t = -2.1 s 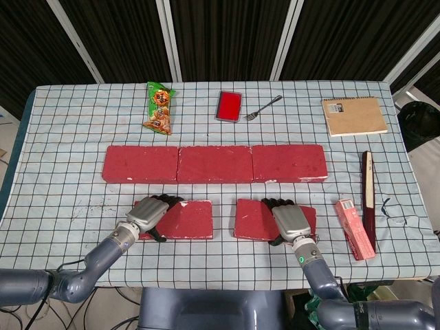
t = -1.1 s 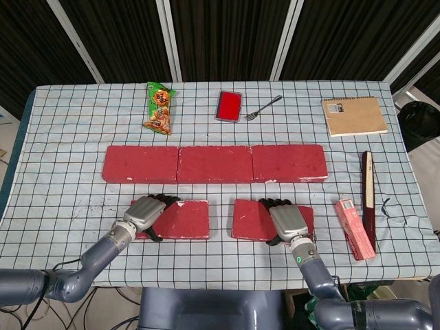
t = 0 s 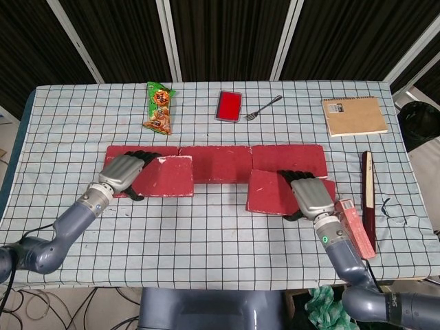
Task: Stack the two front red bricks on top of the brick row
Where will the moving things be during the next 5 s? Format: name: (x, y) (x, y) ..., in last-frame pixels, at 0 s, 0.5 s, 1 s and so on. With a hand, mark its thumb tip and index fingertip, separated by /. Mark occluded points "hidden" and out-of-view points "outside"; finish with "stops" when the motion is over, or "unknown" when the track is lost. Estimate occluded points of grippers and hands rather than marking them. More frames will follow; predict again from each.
red brick with white chips: (152, 177) (152, 160) (161, 153) (172, 156) (177, 158) stops
red brick: (291, 194) (293, 170) (288, 158) (274, 156) (263, 159) (261, 157) stops
left robot hand: (143, 198)/(161, 155) (145, 179)/(162, 137) (155, 172)/(171, 133) (165, 175)/(182, 136) (170, 175)/(188, 138) stops
right robot hand: (283, 217)/(277, 172) (286, 192)/(278, 148) (281, 176)/(273, 136) (269, 175)/(261, 135) (259, 177)/(249, 138) (257, 175)/(247, 136) (254, 176)/(244, 137) stops

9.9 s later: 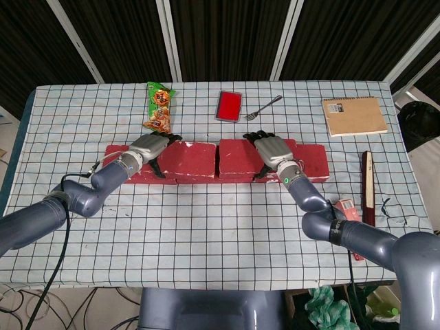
left robot hand: (165, 177)/(181, 138) (163, 178)/(180, 139) (161, 178)/(178, 138) (159, 177)/(175, 136) (155, 172)/(170, 129) (136, 176)/(152, 130) (110, 188)/(125, 145) (109, 198)/(122, 157) (122, 203)/(137, 162) (125, 204)/(140, 163) (119, 201)/(135, 160)
right robot hand: (254, 177)/(243, 136) (254, 177)/(244, 135) (255, 177)/(244, 135) (255, 176)/(245, 135) (253, 175)/(243, 133) (263, 167)/(256, 121) (294, 159)/(294, 108) (306, 158)/(310, 106) (311, 158)/(315, 106) stops

